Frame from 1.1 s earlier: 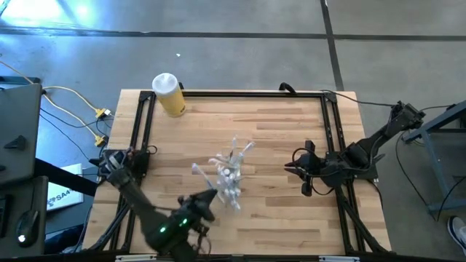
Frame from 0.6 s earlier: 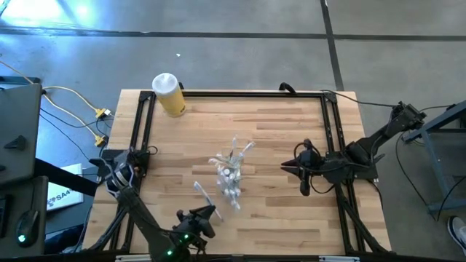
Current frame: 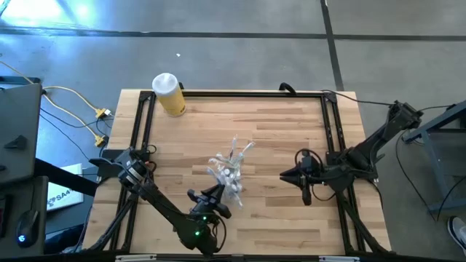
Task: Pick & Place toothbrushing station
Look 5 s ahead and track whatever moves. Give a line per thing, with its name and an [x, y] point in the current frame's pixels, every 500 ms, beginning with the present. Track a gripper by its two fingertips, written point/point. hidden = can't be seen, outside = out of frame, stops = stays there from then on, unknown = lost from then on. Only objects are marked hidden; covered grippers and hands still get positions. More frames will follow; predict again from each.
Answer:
robot's left gripper: [223, 184]/[222, 183] [224, 186]/[222, 185] [224, 193]/[223, 192] [228, 198]/[225, 196] [232, 205]/[226, 201] [227, 211]/[221, 208] [211, 180]/[207, 189] [215, 144]/[214, 154] [192, 143]/[191, 148] [170, 140]/[170, 140] [169, 145]/[169, 145]
robot's right gripper: [279, 176]/[279, 174] [274, 186]/[274, 183] [273, 187]/[273, 184] [273, 188]/[274, 186] [274, 188]/[274, 185] [273, 190]/[273, 188] [278, 183]/[278, 181] [292, 154]/[292, 152] [288, 146]/[288, 143] [285, 143]/[285, 142] [283, 146]/[283, 146]

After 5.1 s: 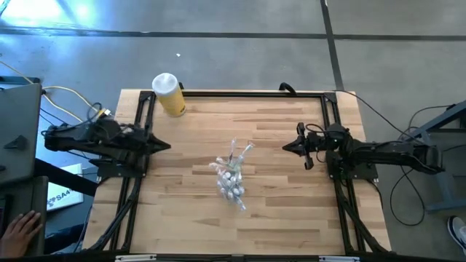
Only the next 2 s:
robot's left gripper: [173, 146]/[173, 146] [184, 158]/[184, 158] [184, 163]/[184, 163] stops

